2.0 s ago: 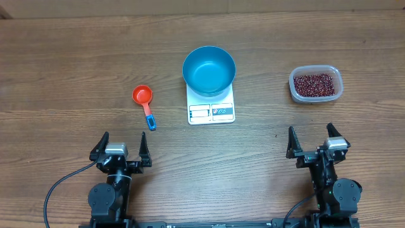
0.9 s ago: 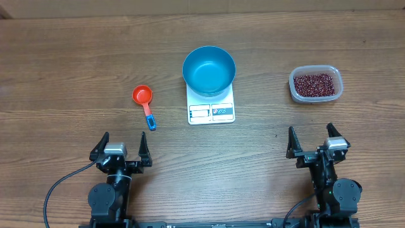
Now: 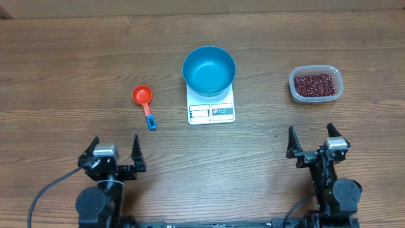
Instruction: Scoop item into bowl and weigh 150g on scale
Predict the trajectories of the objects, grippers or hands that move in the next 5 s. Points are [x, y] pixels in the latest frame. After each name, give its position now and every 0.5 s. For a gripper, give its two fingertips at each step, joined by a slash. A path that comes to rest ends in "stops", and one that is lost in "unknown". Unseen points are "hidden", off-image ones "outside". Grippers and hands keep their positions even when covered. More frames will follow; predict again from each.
robot's left gripper: [99, 138]/[136, 136] [92, 116]/[130, 114] [89, 80]/[128, 78] [104, 78]/[137, 75] [113, 92]/[143, 90] [118, 99]/[146, 97] [119, 99]/[147, 97] [119, 98]/[147, 96] [119, 96]/[147, 94] [120, 99]/[147, 97] [124, 99]/[144, 98]

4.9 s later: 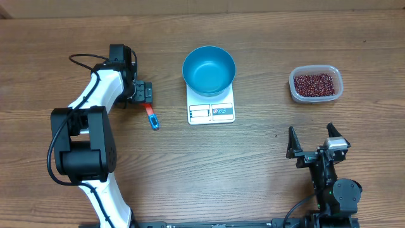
red scoop with blue handle tip: [147, 105] [151, 99] [152, 95] [148, 88] [152, 81] [164, 79] [168, 79] [168, 80] [168, 80] [181, 84] [202, 88]
robot's left gripper: [121, 100]/[147, 98] [132, 99]/[137, 98] [134, 99]/[134, 99] [128, 92]/[128, 92] [128, 81]/[128, 81] [147, 80]/[147, 80] [150, 80]/[150, 80] [150, 81]/[150, 81] [150, 82]/[150, 82] [157, 83]/[157, 83] [186, 81]/[186, 81]
robot's right gripper: [293, 128]/[328, 125] [293, 128]/[328, 125] [293, 128]/[328, 125] [293, 128]/[328, 125] [293, 128]/[328, 125] [293, 127]/[328, 124] [299, 123]/[333, 119] [304, 107]/[336, 109] [273, 88]/[296, 87] [257, 91]/[265, 89] [248, 96]/[255, 96]

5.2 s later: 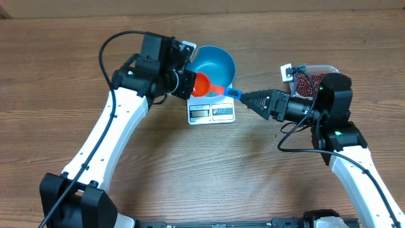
red scoop with blue handle tip: [212, 88] [227, 91] [230, 92] [231, 94] [231, 94] [232, 94] [231, 94] [231, 95] [233, 94] [241, 94] [270, 94]
robot's left gripper: [194, 81]/[194, 81] [210, 85]/[210, 85] [213, 86]/[213, 87] [212, 87]/[212, 87] [213, 87]/[213, 87] [214, 87]/[214, 87] [214, 87]/[215, 87] [201, 82]/[228, 92] [199, 83]/[226, 94] [186, 83]/[216, 97] [184, 84]/[214, 98]
robot's right gripper: [242, 98]/[250, 97] [241, 96]/[250, 96] [243, 96]/[249, 96] [244, 96]/[247, 96] [245, 96]/[248, 96] [245, 96]/[247, 96] [246, 97]/[246, 97] [245, 97]/[245, 97] [246, 97]/[246, 97] [250, 97]/[250, 97] [276, 97]/[276, 97]

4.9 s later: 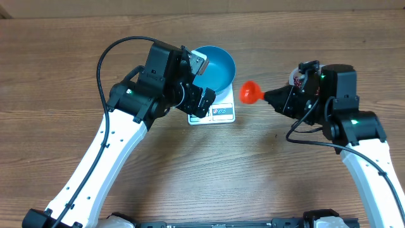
red scoop with blue handle tip: [263, 96] [299, 86] [309, 85] [315, 87] stops
robot's left gripper: [184, 84]/[214, 98] [188, 87]/[209, 97] [211, 98]/[211, 98] [217, 108]/[217, 108] [218, 112]/[218, 112] [216, 112]/[216, 112] stops
robot's right gripper: [270, 97]/[270, 97] [299, 86]/[299, 86] [309, 86]/[309, 86] [314, 88]/[314, 88] stops

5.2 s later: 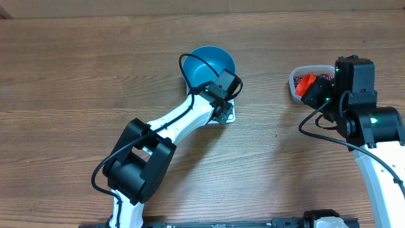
robot's left gripper: [215, 109]/[215, 109] [210, 116]/[211, 116] [204, 103]/[214, 108] [189, 100]/[219, 116] [189, 100]/[219, 115] [192, 96]/[220, 115] [169, 98]/[199, 116] [171, 102]/[200, 119] [174, 105]/[201, 122] [186, 95]/[211, 120] [177, 93]/[204, 116]

